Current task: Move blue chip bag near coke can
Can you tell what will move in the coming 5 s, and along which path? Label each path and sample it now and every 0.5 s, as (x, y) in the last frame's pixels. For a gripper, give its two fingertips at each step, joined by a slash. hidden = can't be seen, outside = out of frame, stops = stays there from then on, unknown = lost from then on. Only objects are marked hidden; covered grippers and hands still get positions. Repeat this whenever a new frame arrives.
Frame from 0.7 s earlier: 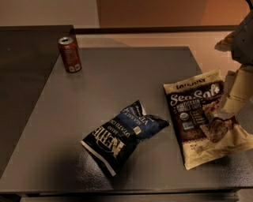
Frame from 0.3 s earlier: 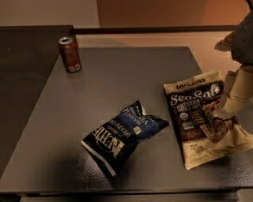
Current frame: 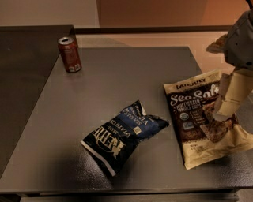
blue chip bag: (122, 136) (122, 136) (122, 136) (122, 136) (122, 136) (121, 134) (113, 119) (105, 99) (100, 81) (95, 69) (91, 70)
robot gripper: (207, 50)/(217, 118) (179, 61)/(196, 128) (159, 74)/(179, 135) (143, 87)/(163, 141) (126, 100)/(148, 147) (129, 115)/(140, 137) (124, 107)/(131, 119) (117, 89)/(122, 99) (112, 73)/(116, 81) (107, 62)/(110, 69) (103, 63)/(106, 70)

